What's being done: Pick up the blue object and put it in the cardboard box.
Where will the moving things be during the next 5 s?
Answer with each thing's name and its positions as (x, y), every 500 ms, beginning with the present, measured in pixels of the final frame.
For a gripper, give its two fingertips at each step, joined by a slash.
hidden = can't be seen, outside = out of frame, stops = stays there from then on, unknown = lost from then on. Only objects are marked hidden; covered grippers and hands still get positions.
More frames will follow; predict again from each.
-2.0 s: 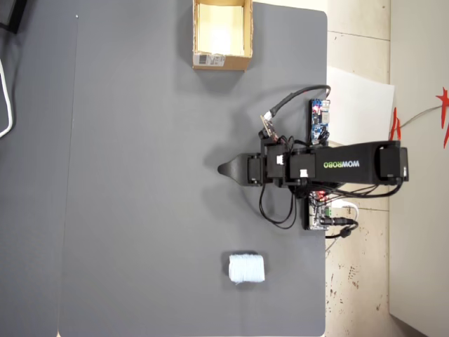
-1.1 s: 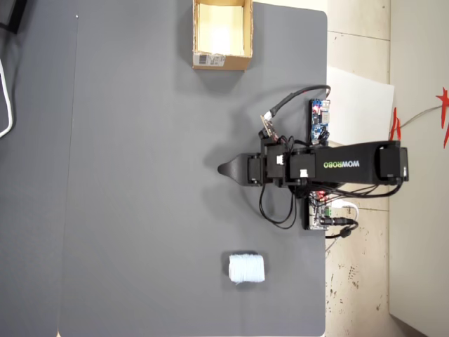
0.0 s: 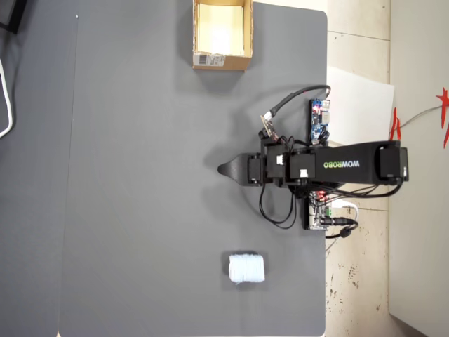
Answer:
light blue yarn spool: (247, 268) (247, 268) (247, 268) (247, 268) (247, 268) (247, 268) (247, 268) (243, 279) (241, 277) (238, 276) (237, 275)
black robot gripper: (218, 169)/(221, 169) (219, 179)/(221, 179) (221, 197)/(224, 194) (230, 226)/(234, 221) (241, 247)/(244, 240) (239, 271)/(242, 261) (251, 295)/(253, 257) (245, 297)/(249, 262) (244, 294)/(248, 261) (243, 292)/(247, 261) (241, 289)/(246, 260)

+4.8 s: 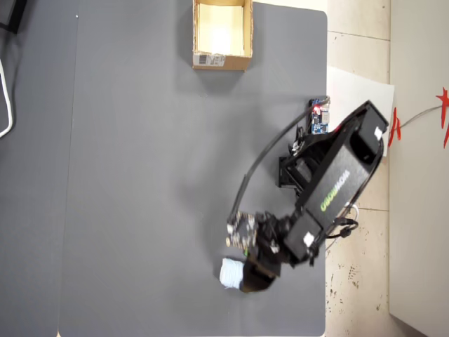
light blue yarn spool: (237, 275) hidden hidden hidden hidden (220, 224) (213, 159) (215, 83) (221, 40) (224, 36) (225, 38)
black robot gripper: (243, 290)/(246, 260) (239, 288)/(246, 258) (234, 286)/(246, 256) (234, 281)/(244, 259) (224, 260)/(233, 246) (208, 230)/(216, 222) (204, 152)/(213, 154) (216, 66)/(219, 81) (227, 19)/(226, 45) (225, 35)/(224, 60) (217, 73)/(218, 90)

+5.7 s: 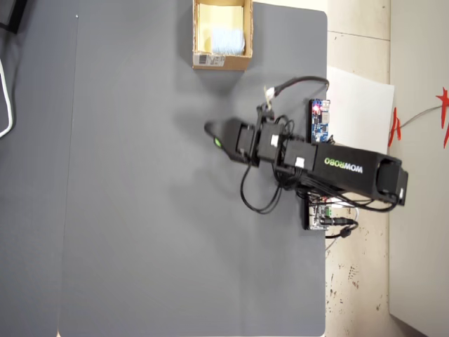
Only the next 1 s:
black robot gripper: (206, 126)/(210, 132) (212, 144)/(215, 147) (217, 161)/(220, 162)

